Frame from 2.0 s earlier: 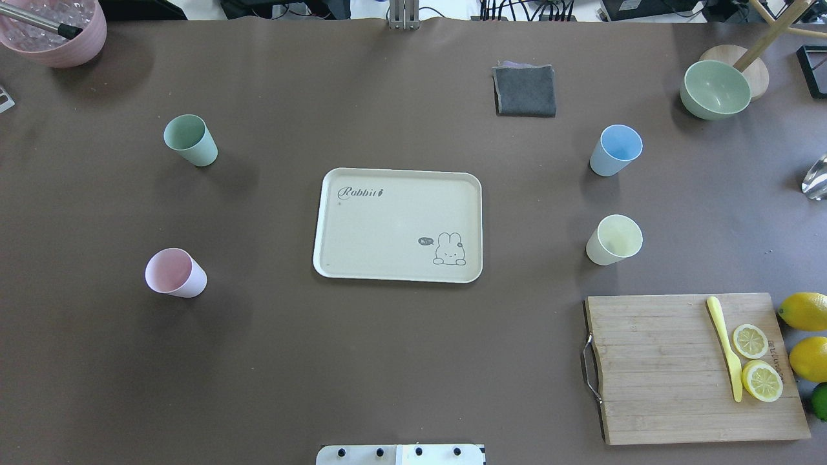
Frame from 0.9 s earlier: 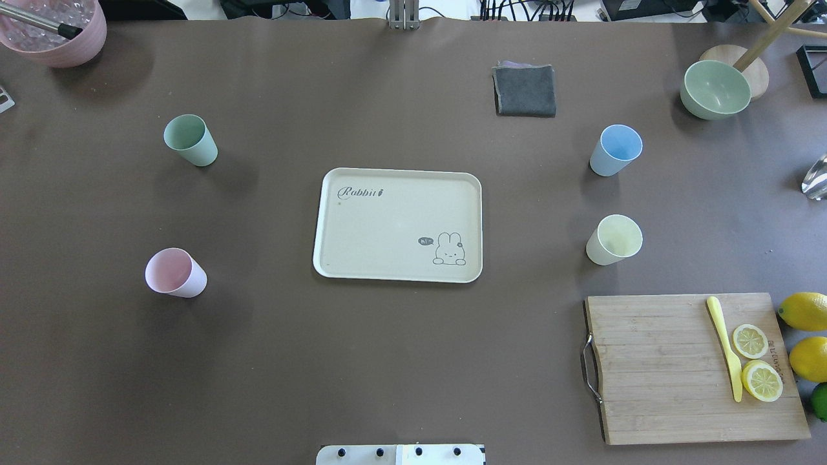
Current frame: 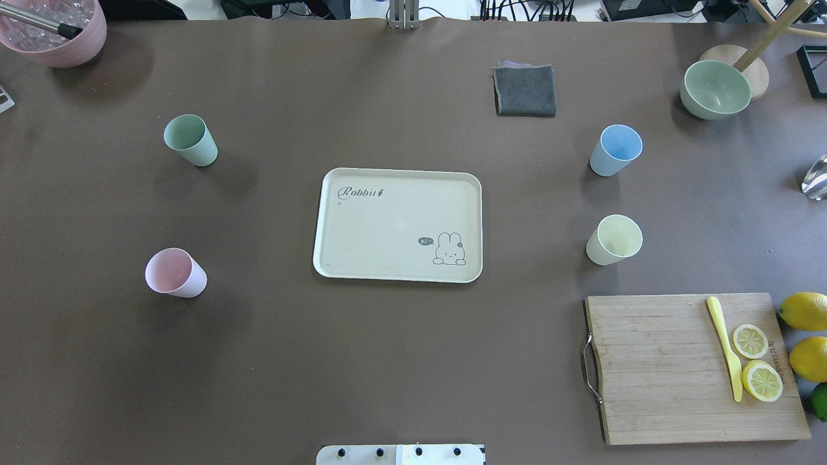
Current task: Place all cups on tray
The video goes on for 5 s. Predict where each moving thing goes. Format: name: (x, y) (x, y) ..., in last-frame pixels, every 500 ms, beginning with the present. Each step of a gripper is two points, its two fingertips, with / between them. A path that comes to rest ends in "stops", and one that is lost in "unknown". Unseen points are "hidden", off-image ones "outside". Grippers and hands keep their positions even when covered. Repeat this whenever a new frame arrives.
pale yellow cup: (614, 240) (614, 240) (614, 240) (614, 240) (614, 240) (610, 239) (585, 220) (526, 215) (470, 220) (457, 222) (451, 223)
robot's left gripper: outside outside outside outside outside outside outside outside/(49, 203) (72, 247)/(123, 240) (120, 268)/(166, 264) (142, 267)/(175, 265)
robot's right gripper: outside (769, 183)/(812, 177) (671, 202)/(712, 198) (631, 220)/(669, 214) (620, 233)/(653, 227) (621, 236)/(631, 234) (606, 218)/(608, 218) (539, 215)/(540, 215) (488, 220)/(490, 220) (477, 222)/(478, 222) (471, 221)/(472, 221)

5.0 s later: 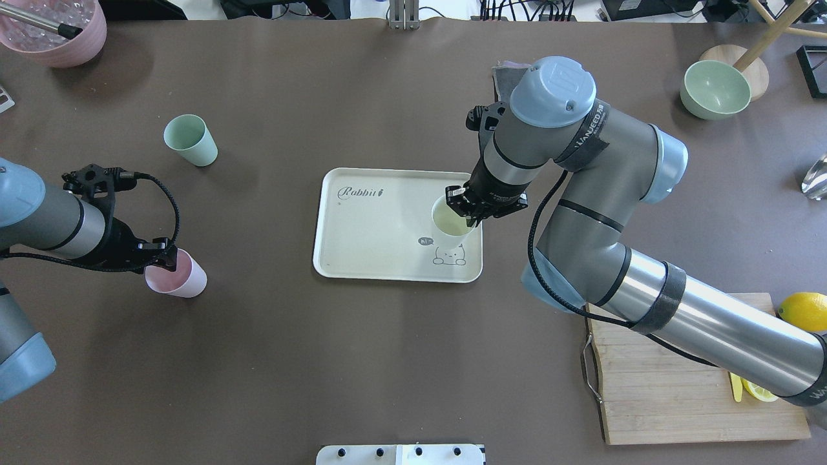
pink cup: (176, 273) (194, 261) (252, 231) (294, 226) (329, 232) (352, 239) stops
blue cup: hidden hidden (616, 150) (616, 150) (616, 150) (616, 150) (616, 150) (616, 150) (606, 149) (595, 147) (512, 164)
robot's left gripper: (140, 267)/(176, 265) (171, 262)/(173, 261) (232, 231)/(233, 231) (284, 213)/(285, 213) (319, 225)/(320, 225) (332, 239)/(333, 239) (332, 241)/(341, 240) (314, 229)/(357, 222) (252, 181)/(304, 177) (157, 141)/(211, 143) (108, 133)/(161, 142)
robot's right gripper: (471, 221)/(472, 221) (471, 224)/(473, 224) (471, 229)/(473, 229) (468, 233)/(471, 233) (473, 199)/(513, 200) (546, 155)/(593, 155) (602, 134)/(649, 130) (624, 140)/(669, 135) (631, 150)/(659, 147) (618, 145)/(620, 145) (534, 156)/(535, 156)

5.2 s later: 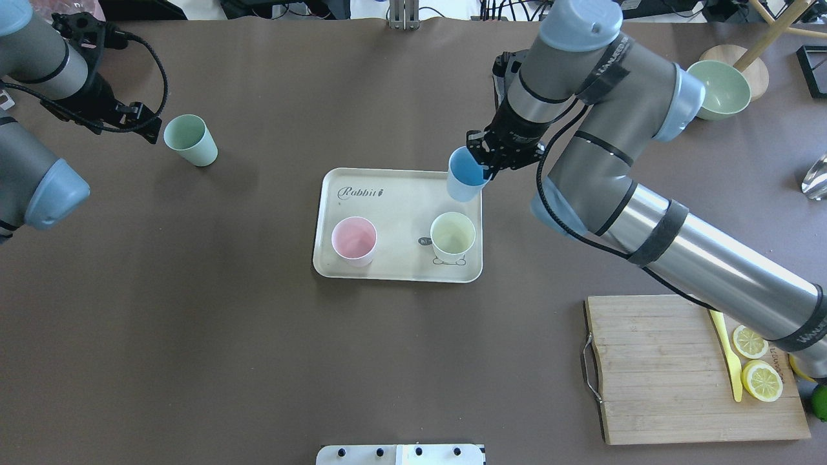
blue cup: (468, 173) (435, 203) stops
green cup: (191, 139) (191, 139) (191, 139) (191, 139) (216, 136) (276, 139) (342, 160) (369, 188) (365, 191) stops
robot's left gripper: (102, 129)/(153, 138) (104, 119)/(153, 127) (119, 112)/(167, 120) (134, 124)/(179, 129) (171, 136)/(194, 138) (251, 129)/(251, 129) (329, 161)/(329, 160) (347, 188)/(348, 188) (337, 193)/(354, 189) (290, 166)/(340, 157) (100, 124)/(156, 130)
robot's right gripper: (490, 173)/(491, 174) (454, 203)/(456, 203) (453, 209)/(460, 210) (438, 186)/(478, 191) (479, 145)/(530, 152) (519, 151)/(568, 155) (536, 155)/(585, 158) (540, 155)/(589, 158) (541, 156)/(589, 159) (561, 140)/(610, 143) (656, 125)/(705, 121)

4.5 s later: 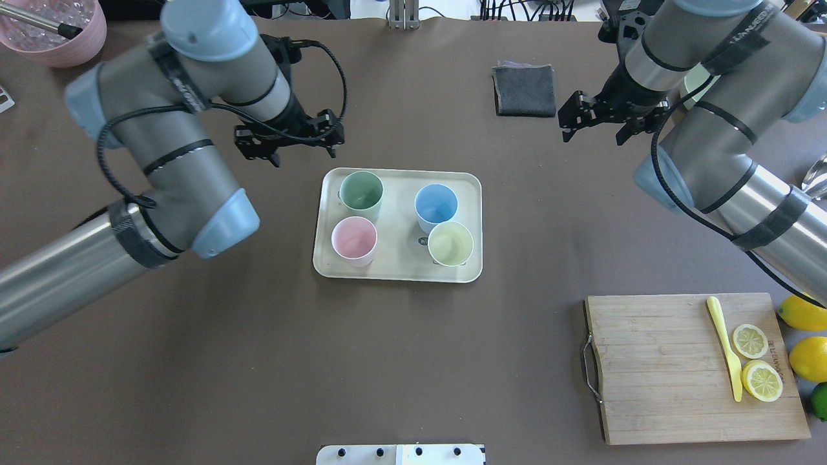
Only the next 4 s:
robot's left gripper: (280, 162)/(331, 154) (81, 122)/(137, 130) outside outside stops
robot's right gripper: (566, 138)/(615, 141) (666, 124)/(714, 120) (773, 135)/(821, 126) outside outside outside stops

